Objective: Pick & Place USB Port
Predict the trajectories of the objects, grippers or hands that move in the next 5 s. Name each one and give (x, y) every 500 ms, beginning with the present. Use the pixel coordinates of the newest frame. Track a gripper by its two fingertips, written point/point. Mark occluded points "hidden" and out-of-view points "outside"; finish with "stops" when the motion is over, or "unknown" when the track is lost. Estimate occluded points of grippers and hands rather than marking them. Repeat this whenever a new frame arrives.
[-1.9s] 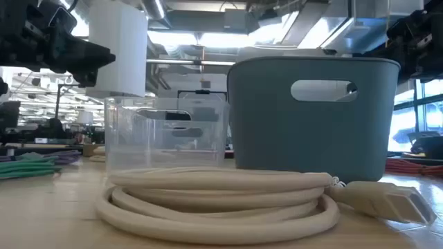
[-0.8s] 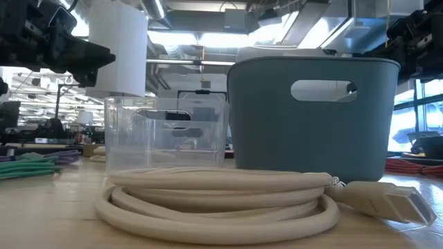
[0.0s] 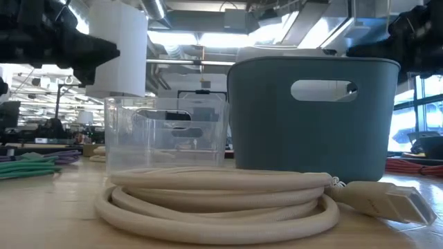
coiled white cable: hidden hidden hidden hidden hidden hidden hidden hidden (316, 25) hidden (269, 3)
robot's left gripper: (121, 53)/(118, 48) (108, 16)/(105, 7) outside outside outside outside outside outside outside outside outside
robot's right gripper: (348, 48)/(347, 51) outside outside (340, 31)/(341, 32) (341, 113)/(342, 113) (331, 138)/(335, 138) (320, 165)/(326, 164) (330, 158)/(332, 157) (310, 25)/(311, 30) outside outside

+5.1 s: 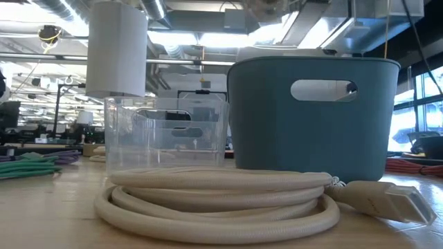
coiled white cable: (269, 3) (269, 34) (276, 55) hidden hidden hidden hidden hidden hidden hidden hidden
robot's left gripper: outside outside outside outside outside outside outside (160, 1)/(160, 0) (160, 6)/(161, 5) stops
robot's right gripper: outside outside/(261, 0) (276, 64)/(276, 69) (272, 132)/(274, 135) (283, 152)/(285, 155) (254, 114)/(264, 133) (286, 18)/(289, 36) outside outside outside outside

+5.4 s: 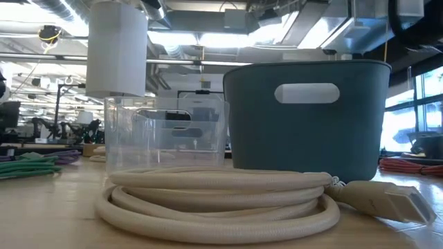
coiled white cable: hidden (410, 21) (303, 12) (287, 55) hidden hidden hidden hidden hidden hidden hidden
robot's left gripper: (160, 9)/(160, 9) (161, 8)/(162, 7) (162, 7)/(163, 6) (163, 6)/(163, 6) (163, 6)/(163, 5) (166, 11)/(166, 10) (167, 11)/(167, 10) (132, 28)/(132, 27) (105, 87)/(100, 84) (118, 133)/(109, 130) (111, 170)/(105, 170)
robot's right gripper: outside (374, 19)/(378, 20) (280, 5)/(281, 6) (271, 44)/(272, 46) (276, 110)/(278, 112) (274, 134)/(276, 136) (245, 98)/(259, 117) (235, 20)/(242, 29) outside stops

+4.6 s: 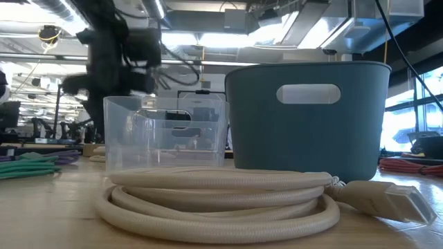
coiled white cable: (119, 154) (119, 154) (102, 135) hidden hidden hidden hidden hidden hidden hidden (297, 70)
robot's left gripper: (118, 144)/(110, 143) (110, 167)/(107, 167) (106, 135)/(105, 135) (161, 58)/(161, 56) outside outside outside outside outside outside outside
robot's right gripper: outside outside outside outside outside outside outside outside outside (288, 11)/(289, 11) (304, 102)/(304, 103)

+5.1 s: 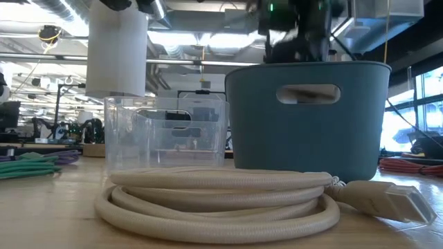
teal plastic basket: (308, 120) (326, 107) (319, 122) stops
coiled white cable: (305, 93) hidden (325, 116) (326, 116) (320, 114) hidden hidden hidden hidden hidden hidden
robot's right gripper: (301, 117)/(302, 118) (299, 145)/(300, 145) (296, 131)/(301, 133) (309, 131)/(314, 132) (296, 113)/(304, 115) (313, 115)/(321, 118) (290, 104)/(298, 108) (240, 42)/(244, 56) (274, 2)/(275, 14) (303, 11)/(303, 14) outside

